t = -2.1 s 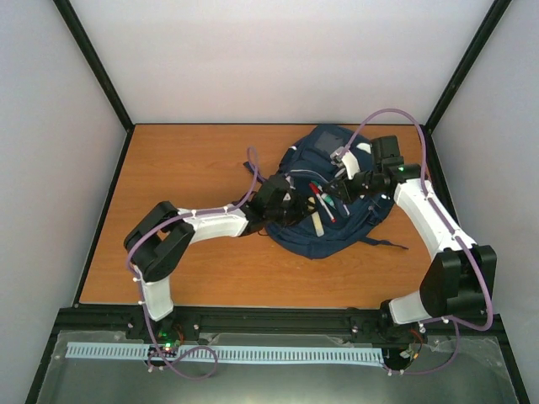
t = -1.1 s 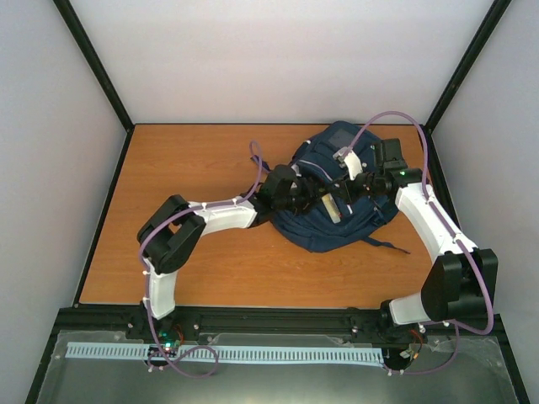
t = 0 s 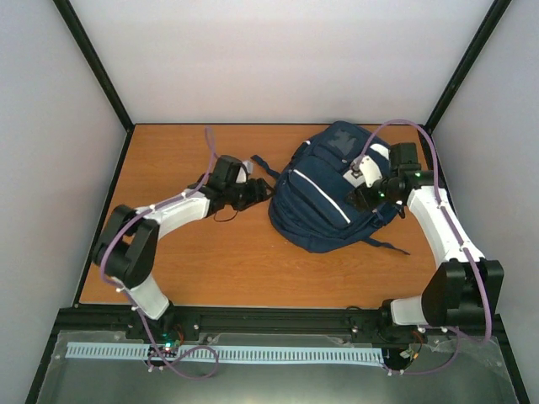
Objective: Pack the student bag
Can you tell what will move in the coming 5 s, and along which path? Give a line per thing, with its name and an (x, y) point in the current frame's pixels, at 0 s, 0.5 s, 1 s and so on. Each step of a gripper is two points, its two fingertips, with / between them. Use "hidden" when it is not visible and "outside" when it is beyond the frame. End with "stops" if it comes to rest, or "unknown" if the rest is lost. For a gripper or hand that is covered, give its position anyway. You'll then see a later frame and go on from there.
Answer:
navy blue backpack: (334, 188) (334, 188) (323, 192) (310, 199) (306, 201) stops
robot's left gripper: (260, 199)/(275, 192) (275, 201)/(279, 199) (269, 219)/(270, 219) (278, 246)/(280, 246) (241, 253)/(262, 255) (223, 212)/(246, 223) (243, 205)/(255, 219) (257, 210)/(265, 221) (264, 214)/(268, 221) (265, 223)/(268, 228) (263, 225)/(264, 227)
robot's right gripper: (345, 201)/(360, 190) (356, 209)/(374, 201) (349, 209)/(363, 202) (337, 200)/(351, 193) (336, 186)/(351, 177) (319, 225)/(328, 209) (323, 225)/(332, 211) (323, 227)/(332, 215) stops

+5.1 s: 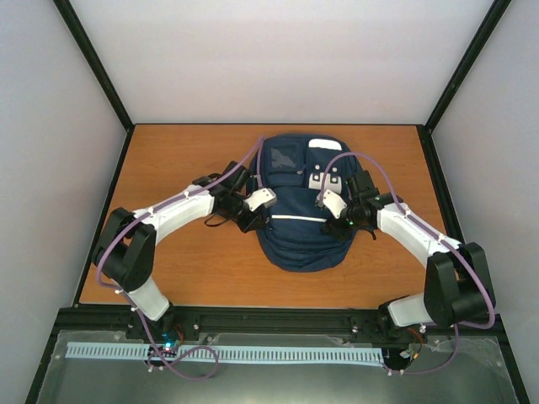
robot's left gripper: (264, 226)/(265, 228) (275, 243)/(276, 245) (293, 252)/(294, 254) (290, 236)/(303, 256) (270, 213)/(290, 231) (256, 187)/(281, 202) (227, 177)/(260, 183) (247, 194)/(262, 197) (260, 193)/(267, 205) (264, 196)/(270, 214) (234, 201)/(256, 198)
robot's right gripper: (322, 231)/(330, 220) (322, 234)/(330, 223) (326, 232)/(335, 221) (335, 225)/(345, 213) (330, 234)/(339, 222) (329, 238)/(339, 225) (333, 240)/(344, 222) (341, 217)/(354, 202) (333, 216)/(346, 201) (316, 237)/(324, 221) (304, 253)/(308, 242)

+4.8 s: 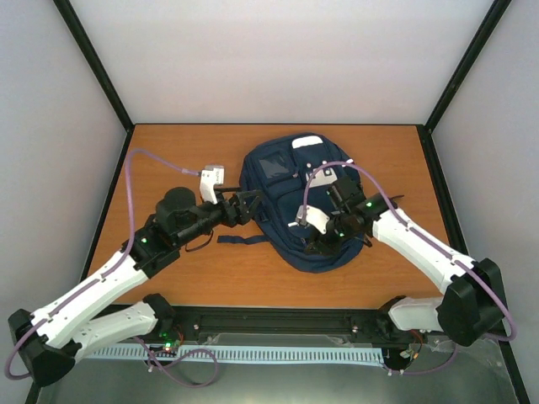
navy blue backpack: (303, 202) (303, 202) (303, 201) (304, 197) (304, 196) (304, 196) (304, 196) (302, 197) (288, 201) (275, 203) (268, 205)
robot's left gripper: (241, 190)/(262, 193) (228, 206)/(251, 199) (229, 208)/(252, 201) (230, 209)/(253, 201) (236, 213)/(256, 205) (271, 218)/(282, 211) (294, 221)/(302, 215) (295, 219)/(297, 218) (264, 217)/(266, 216) (241, 217)/(244, 215) (213, 219)/(230, 205)
robot's right gripper: (306, 251)/(310, 239) (303, 252)/(307, 244) (305, 249)/(308, 244) (308, 247)/(315, 239) (317, 237)/(318, 236) (318, 235)/(319, 234) (317, 237)/(318, 236) (318, 238)/(319, 237) (322, 237)/(322, 236) (324, 236)/(324, 235) (309, 241)/(309, 240)

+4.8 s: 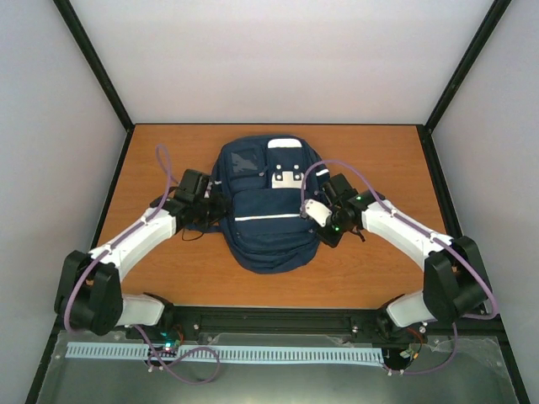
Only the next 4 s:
robot's left gripper: (219, 217)/(233, 208) (230, 231)/(243, 219) (253, 239)/(266, 227) (264, 247)/(277, 234) (261, 248)/(272, 234) (268, 241)/(268, 239) (265, 239)/(266, 238) (266, 240)/(267, 238) (249, 229)/(274, 218)
robot's right gripper: (317, 237)/(318, 236) (297, 249)/(298, 248) (297, 250)/(298, 249) (298, 251)/(298, 250) (298, 251)/(298, 250) (299, 251)/(299, 250) (312, 242)/(313, 241) (313, 234)/(313, 233) (314, 227)/(330, 207)

